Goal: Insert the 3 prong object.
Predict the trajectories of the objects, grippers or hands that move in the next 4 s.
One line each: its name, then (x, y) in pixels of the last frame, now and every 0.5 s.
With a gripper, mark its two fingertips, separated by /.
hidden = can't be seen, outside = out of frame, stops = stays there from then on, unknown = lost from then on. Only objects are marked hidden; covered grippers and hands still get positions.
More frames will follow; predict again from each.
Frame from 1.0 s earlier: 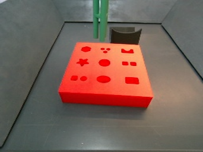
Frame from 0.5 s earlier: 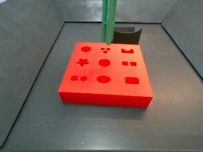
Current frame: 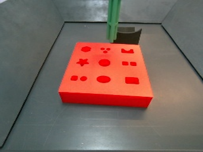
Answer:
green three-prong peg: (114, 12) (113, 16) (109, 19) (107, 22) (107, 23) (107, 24) (107, 26) (107, 29) (107, 32)
gripper: outside (119, 5)/(106, 3) (115, 8)/(102, 6) (114, 10)/(101, 8) (113, 13)/(100, 11) (115, 13)/(103, 12) (113, 14)/(100, 12) (114, 17)/(101, 15) (113, 21)/(101, 19)

